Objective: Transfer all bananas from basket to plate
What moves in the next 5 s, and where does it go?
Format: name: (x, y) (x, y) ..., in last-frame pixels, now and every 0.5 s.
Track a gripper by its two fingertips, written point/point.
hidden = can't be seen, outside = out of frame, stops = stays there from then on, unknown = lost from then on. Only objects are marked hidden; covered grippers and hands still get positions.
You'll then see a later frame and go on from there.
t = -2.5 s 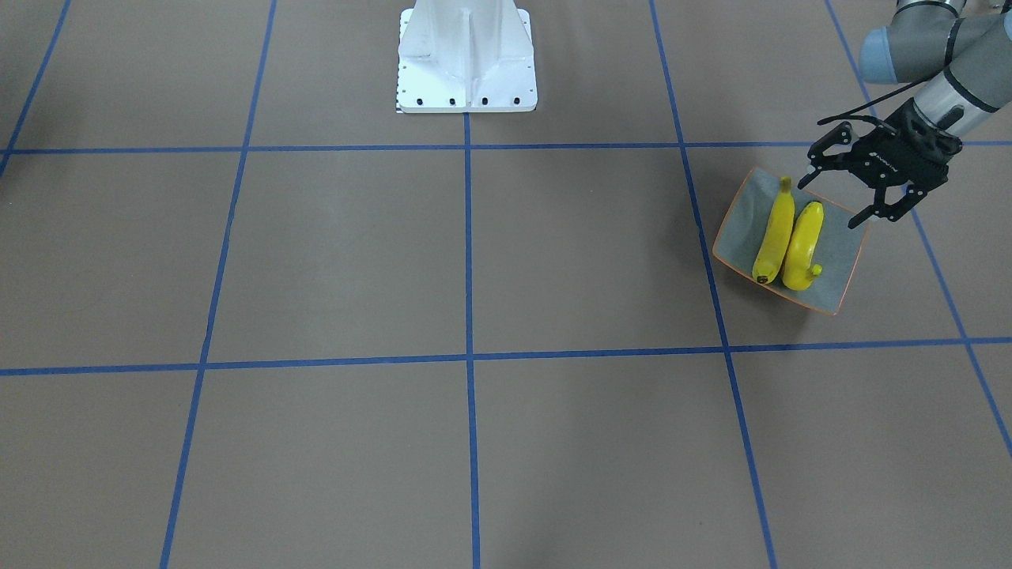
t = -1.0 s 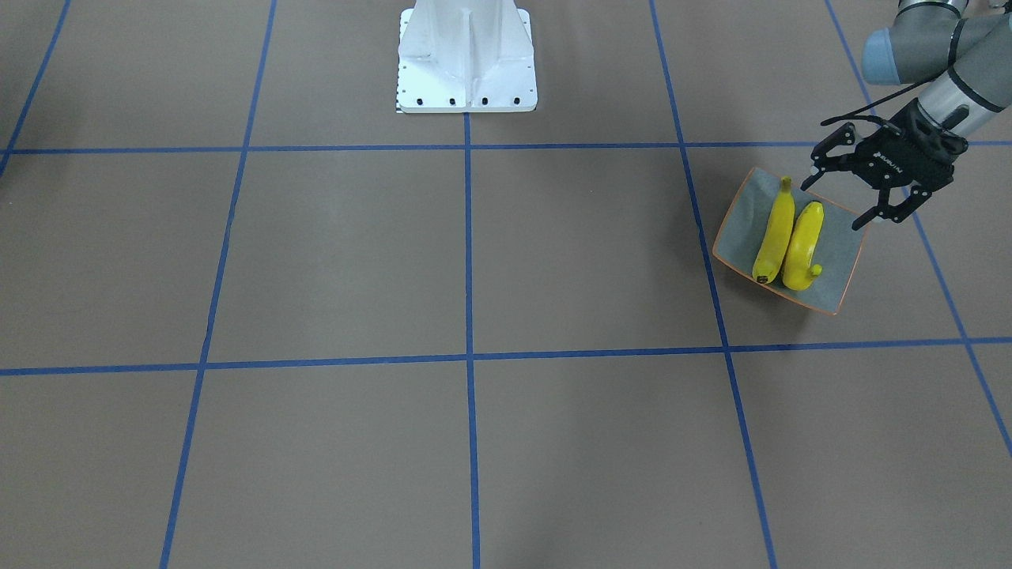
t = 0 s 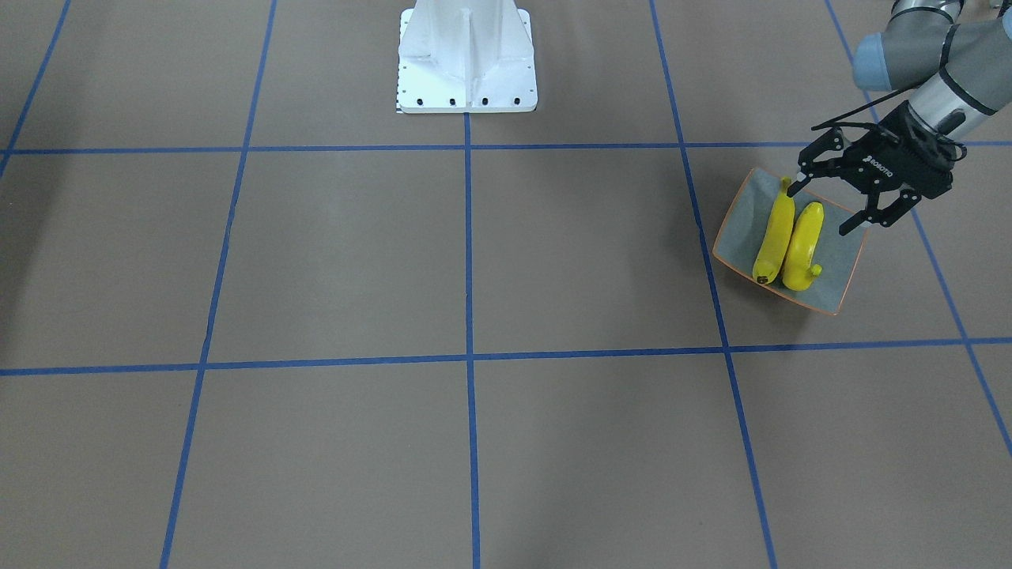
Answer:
yellow banana: hidden hidden (161, 340) (257, 291) (375, 232) (459, 189) (477, 180) (497, 180) (518, 184) (575, 195) (663, 210)
robot's left gripper: (838, 231)/(790, 196) (802, 241)/(754, 206) (716, 243)/(669, 206) (605, 231)/(556, 191) (559, 209)/(508, 163) (544, 192)/(493, 144) (529, 175)/(480, 125) (507, 156)/(485, 132) (517, 157)/(495, 134) (590, 173)/(569, 156) (678, 193)/(658, 180)
robot's right gripper: outside outside (142, 364)/(116, 364) (321, 317)/(298, 316) (430, 255)/(411, 255) (493, 201)/(475, 205) (507, 192)/(488, 196) (509, 190)/(488, 196) (493, 187)/(447, 208) (363, 247)/(311, 263) (229, 301)/(172, 312)

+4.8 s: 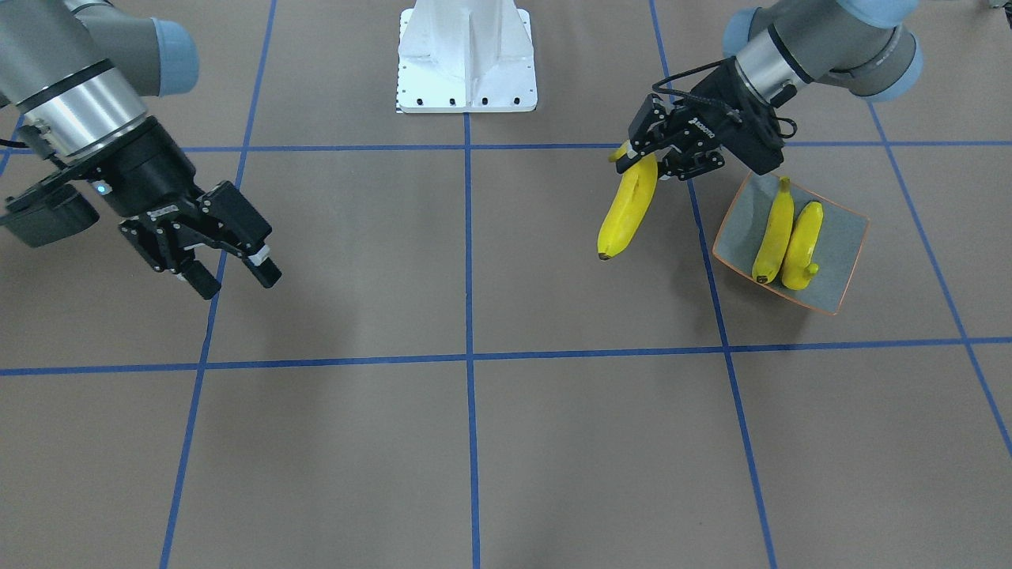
yellow banana: (628, 204) (693, 215) (747, 225) (769, 232) (765, 231) (761, 226) stops
robot's left gripper: (635, 183)/(616, 169) (737, 199)/(717, 187) (777, 204)/(757, 193) (790, 215)/(769, 204) (806, 221)/(759, 195) (816, 223)/(768, 195) stops
robot's right gripper: (279, 283)/(223, 295) (167, 322)/(106, 333) (112, 345)/(47, 356) (111, 349)/(46, 360) (111, 352)/(46, 362) (101, 347)/(36, 358) outside outside outside outside outside

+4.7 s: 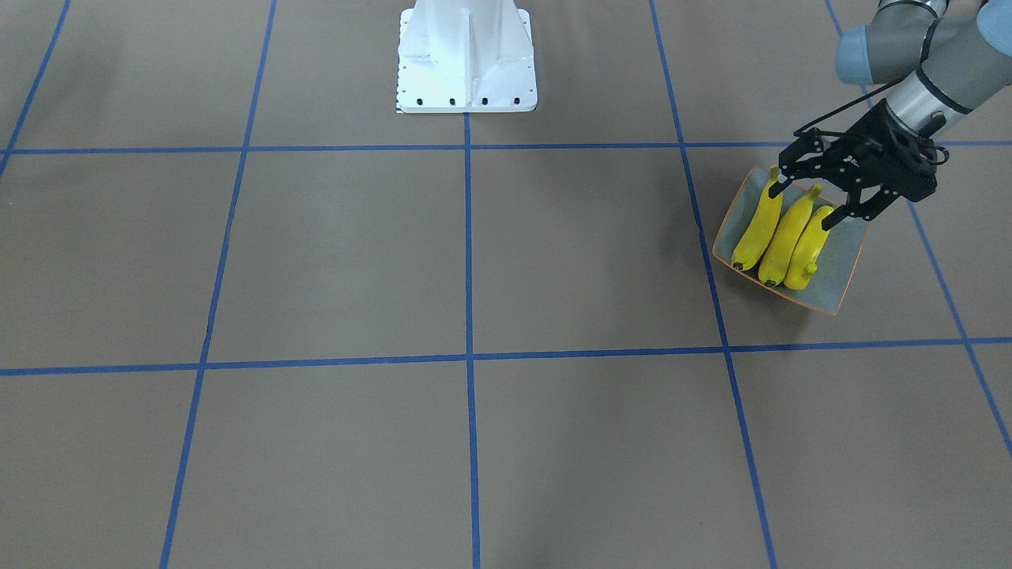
robot's left gripper: (820, 227)/(771, 197) (820, 227)/(772, 197) (820, 227)/(771, 197) (820, 227)/(771, 197) (821, 227)/(772, 197) (820, 226)/(771, 196) (820, 227)/(772, 197) (815, 230)/(767, 200) (794, 237)/(744, 206) (750, 246)/(699, 212) (699, 234)/(649, 200)
robot's right gripper: outside outside outside outside outside outside outside outside outside (113, 383)/(77, 403) (290, 330)/(260, 350)

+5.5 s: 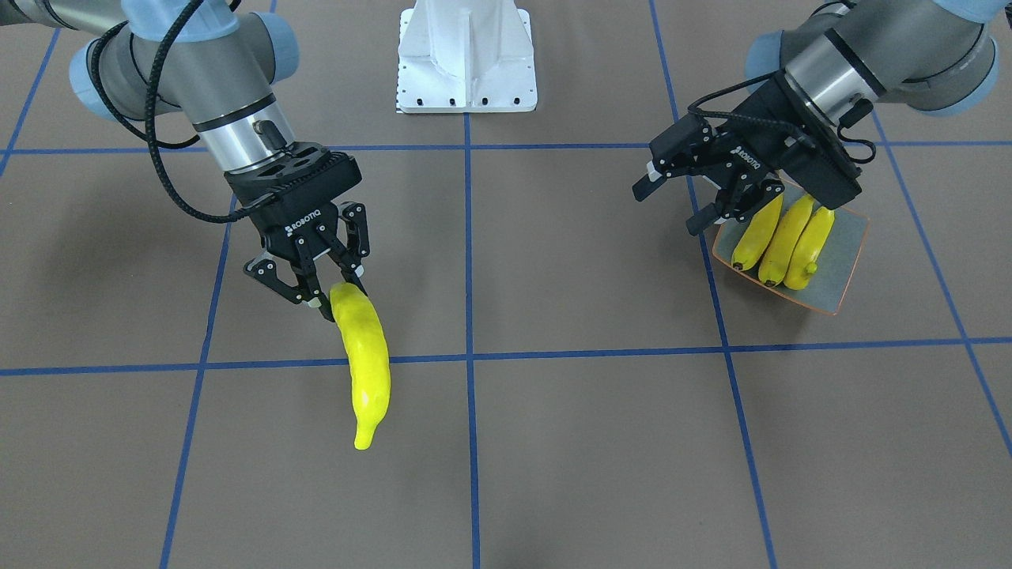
long curved bright yellow banana: (365, 360) (405, 335) (444, 310) (482, 284) (515, 258) (539, 240) (546, 236) (548, 236) (549, 236) (563, 233) (614, 223)
robot's left gripper: (687, 229)/(637, 197) (684, 224)/(636, 197) (659, 219)/(616, 200) (642, 237)/(600, 228) (607, 241)/(566, 237) (591, 237)/(549, 232) (573, 237)/(530, 231) (555, 236)/(531, 230) (555, 236)/(536, 233) (566, 243)/(548, 239) (617, 231)/(599, 225)
robot's right gripper: (362, 302)/(336, 321) (373, 297)/(348, 315) (397, 282)/(376, 299) (448, 246)/(434, 260) (477, 226)/(465, 238) (487, 218)/(475, 230) (491, 215)/(479, 227) (491, 214)/(478, 225) (496, 196)/(475, 214) (487, 182)/(447, 212) (375, 259)/(311, 304)

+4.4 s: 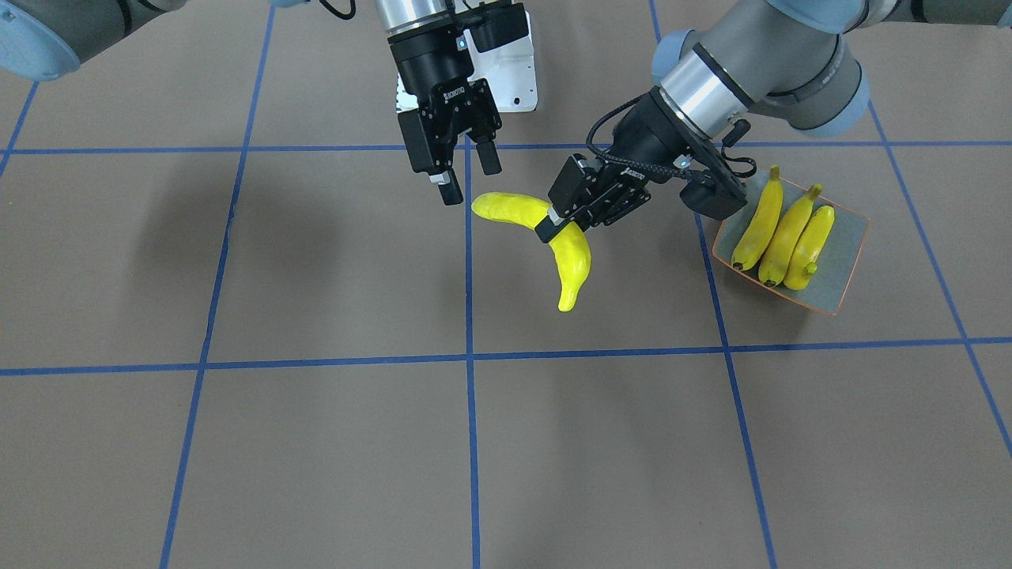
yellow banana: (759, 223) (759, 223) (759, 223) (759, 223) (759, 223) (766, 226) (778, 232) stops
long curved bright yellow banana: (550, 236) (601, 225) (674, 209) (760, 190) (786, 216) (800, 231) (808, 240) (803, 236) stops
robot's left gripper: (560, 241)/(541, 237) (600, 238)/(582, 233) (688, 207)/(670, 200) (767, 196)/(755, 197) (799, 220)/(793, 226) (826, 243)/(823, 249) (828, 246)/(824, 252) (847, 236)/(839, 243) (940, 243)/(911, 233) outside outside
robot's right gripper: (495, 177)/(459, 205) (412, 235)/(354, 275) (273, 306)/(195, 358) (131, 324)/(38, 375) outside outside outside outside outside outside outside

